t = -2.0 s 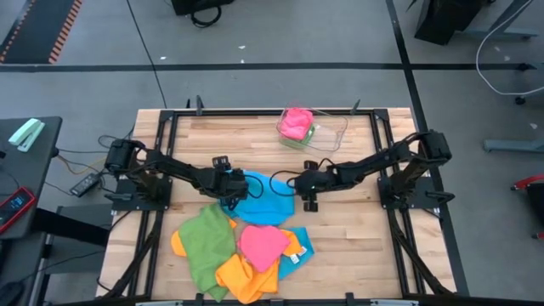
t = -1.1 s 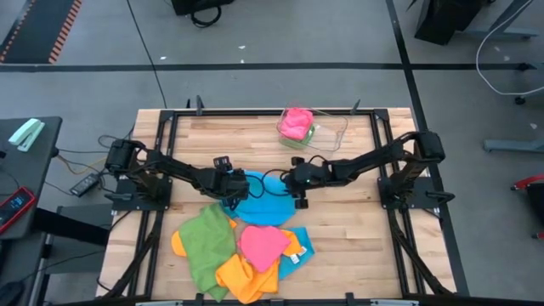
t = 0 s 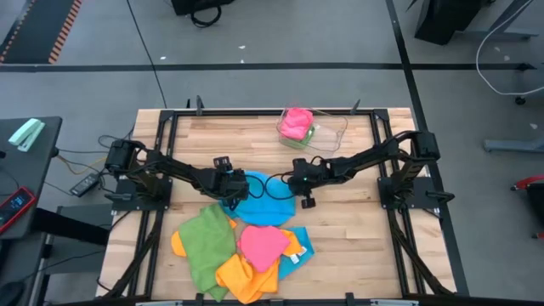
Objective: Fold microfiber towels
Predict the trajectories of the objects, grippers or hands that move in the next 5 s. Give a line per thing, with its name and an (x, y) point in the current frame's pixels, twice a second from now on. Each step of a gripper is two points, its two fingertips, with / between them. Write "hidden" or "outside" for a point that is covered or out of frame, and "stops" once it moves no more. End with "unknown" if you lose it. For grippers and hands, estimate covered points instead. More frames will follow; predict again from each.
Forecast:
robot's left gripper: (230, 172)/(233, 186) (231, 172)/(233, 186) (231, 172)/(234, 186) (231, 172)/(234, 186) (231, 172)/(234, 186) (231, 172)/(234, 186) (231, 172)/(234, 186) (230, 174)/(233, 188) (232, 185)/(232, 199) (231, 189)/(231, 203) (233, 179)/(235, 194)
robot's right gripper: (290, 190)/(289, 186) (269, 202)/(269, 202) (266, 219)/(264, 214) (276, 211)/(273, 203) (277, 212)/(274, 204) (277, 209)/(274, 201) (275, 202)/(275, 200) (278, 181)/(278, 179) (287, 166)/(288, 164) (291, 170)/(293, 163) (278, 184)/(278, 174)

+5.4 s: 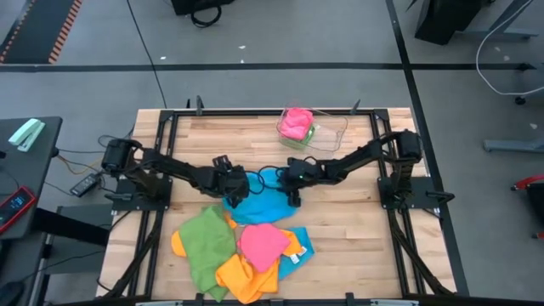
blue microfiber towel: (259, 197) (266, 182) stops
robot's left gripper: (233, 170)/(238, 183) (237, 178)/(241, 192) (245, 187)/(249, 202) (246, 191)/(251, 206) (243, 191)/(245, 204) (241, 190)/(243, 200) (247, 192)/(249, 203) (245, 193)/(246, 200) (243, 195)/(243, 196) (241, 194)/(241, 195) (238, 202)/(238, 204)
robot's right gripper: (278, 189)/(278, 180) (283, 169)/(286, 161) (281, 171)/(283, 163) (280, 177)/(283, 168) (280, 177)/(283, 168) (280, 177)/(283, 168) (280, 178)/(283, 169) (280, 178)/(282, 169) (280, 178)/(282, 169) (281, 180)/(283, 171) (287, 195)/(286, 186)

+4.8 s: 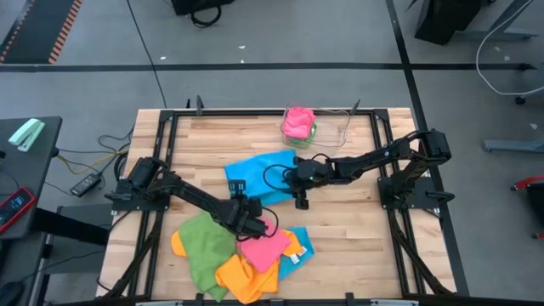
robot's left gripper: (243, 199)/(243, 200) (237, 205)/(237, 205) (241, 212)/(241, 213) (240, 207)/(240, 215) (234, 200)/(234, 207) (234, 200)/(235, 207) (236, 200)/(237, 208) stops
robot's right gripper: (283, 193)/(282, 183) (289, 196)/(289, 187) (295, 197)/(294, 188) (296, 197)/(295, 188) (301, 191)/(300, 182) (292, 209)/(291, 202) (293, 195)/(293, 190) (312, 176)/(312, 171) (305, 187)/(306, 179) (297, 189)/(300, 179) (288, 187)/(289, 183)

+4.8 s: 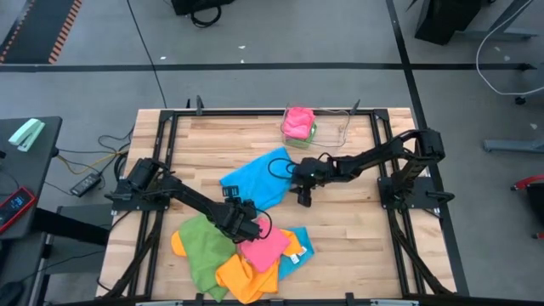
robot's right gripper: (289, 191)/(290, 183) (286, 180)/(286, 179) (280, 173)/(280, 171) (277, 173)/(278, 168) (284, 186)/(282, 176) (286, 172)/(287, 163) (285, 169)/(284, 161) (282, 169)/(281, 163) (279, 169)/(278, 164) stops

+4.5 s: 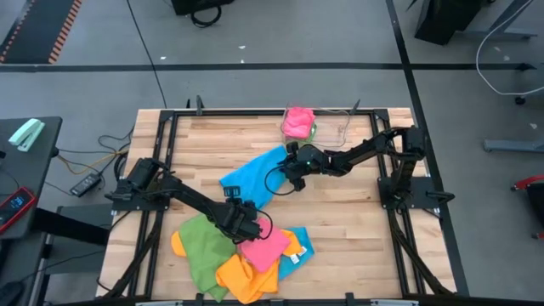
robot's left gripper: (238, 204)/(239, 209) (238, 204)/(239, 209) (239, 205)/(239, 210) (241, 208)/(241, 214) (246, 213)/(245, 219) stops
robot's right gripper: (278, 170)/(277, 164) (278, 169)/(278, 167) (280, 170)/(279, 168) (297, 186)/(296, 184) (308, 183)/(307, 182) (315, 177)/(314, 172) (296, 180)/(295, 174) (296, 191)/(294, 185) (300, 186)/(298, 181) (304, 185)/(303, 180) (304, 183)/(302, 177)

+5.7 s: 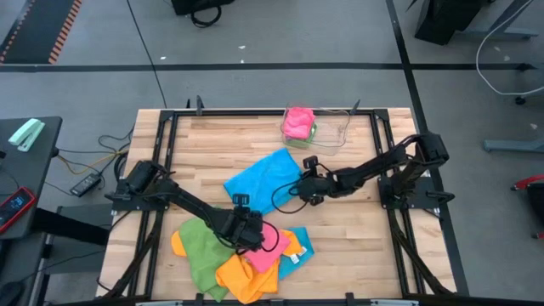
robot's right gripper: (301, 177)/(301, 175) (309, 182)/(308, 180) (303, 183)/(303, 175) (303, 185)/(304, 172) (302, 183)/(304, 174) (301, 178)/(301, 176) (300, 181)/(300, 177) (295, 180)/(296, 176) (294, 178)/(294, 176) (296, 180)/(296, 180) (306, 186)/(306, 185)

